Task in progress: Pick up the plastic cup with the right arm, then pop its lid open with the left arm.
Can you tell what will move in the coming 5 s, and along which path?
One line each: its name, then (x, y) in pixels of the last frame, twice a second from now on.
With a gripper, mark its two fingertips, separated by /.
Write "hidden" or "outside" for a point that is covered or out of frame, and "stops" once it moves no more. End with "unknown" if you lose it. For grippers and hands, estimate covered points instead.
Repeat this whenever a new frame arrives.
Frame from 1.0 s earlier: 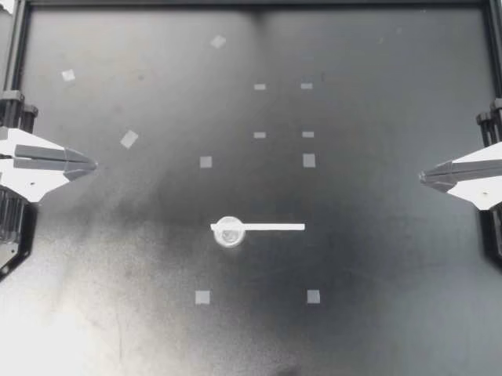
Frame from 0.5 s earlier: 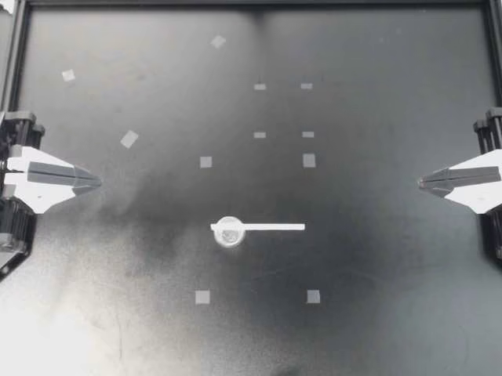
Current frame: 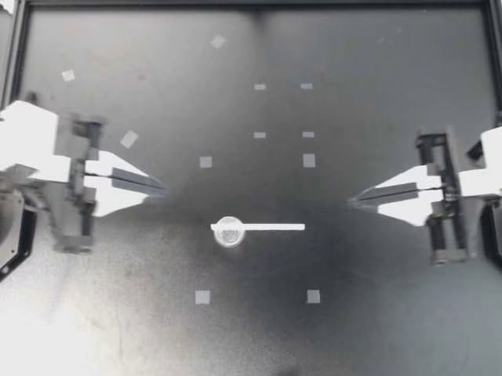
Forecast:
clear plastic cup: (229, 232) (229, 232) (229, 232) (229, 232) (229, 232) (229, 232) (228, 234) (228, 234) (239, 235) (261, 214) (255, 206)
clear round plastic lid: (229, 232) (229, 232) (229, 232) (229, 232) (229, 232) (227, 232) (222, 233) (220, 234) (230, 235) (258, 213) (253, 206)
robot's left gripper: (155, 188)/(155, 188) (191, 206)/(191, 206) (204, 216)/(204, 216) (207, 225)/(207, 225) (209, 226)/(209, 226) (210, 227)/(210, 227) (210, 229)/(210, 229) (211, 229)/(211, 229) (210, 221)/(210, 221) (183, 180)/(176, 204) (228, 206)/(217, 218)
robot's right gripper: (361, 201)/(360, 195) (315, 233)/(313, 191) (266, 246)/(269, 208) (254, 254)/(259, 212) (243, 256)/(249, 215) (236, 258)/(242, 216) (233, 259)/(239, 217) (234, 253)/(237, 225) (241, 247)/(242, 229) (270, 225)/(268, 202) (259, 217)/(259, 193)

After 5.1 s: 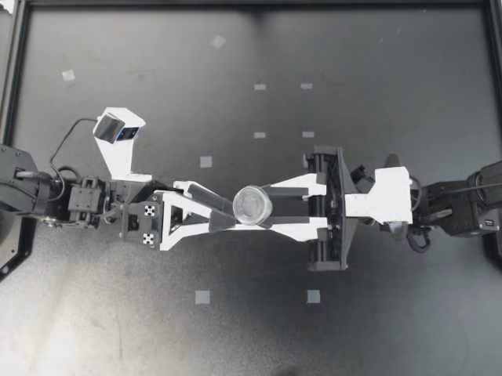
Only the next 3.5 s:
clear plastic cup: (253, 206) (255, 212) (261, 213) (266, 209) (268, 209) stops
clear round plastic lid: (250, 205) (267, 192) (295, 144) (296, 105) stops
robot's left gripper: (231, 209)/(218, 222) (229, 209)/(215, 223) (223, 204)/(208, 225) (219, 191)/(212, 246) stops
robot's right gripper: (257, 218)/(257, 194) (256, 223)/(256, 201) (261, 229)/(260, 209) (269, 221)/(267, 199) (270, 225)/(268, 203) stops

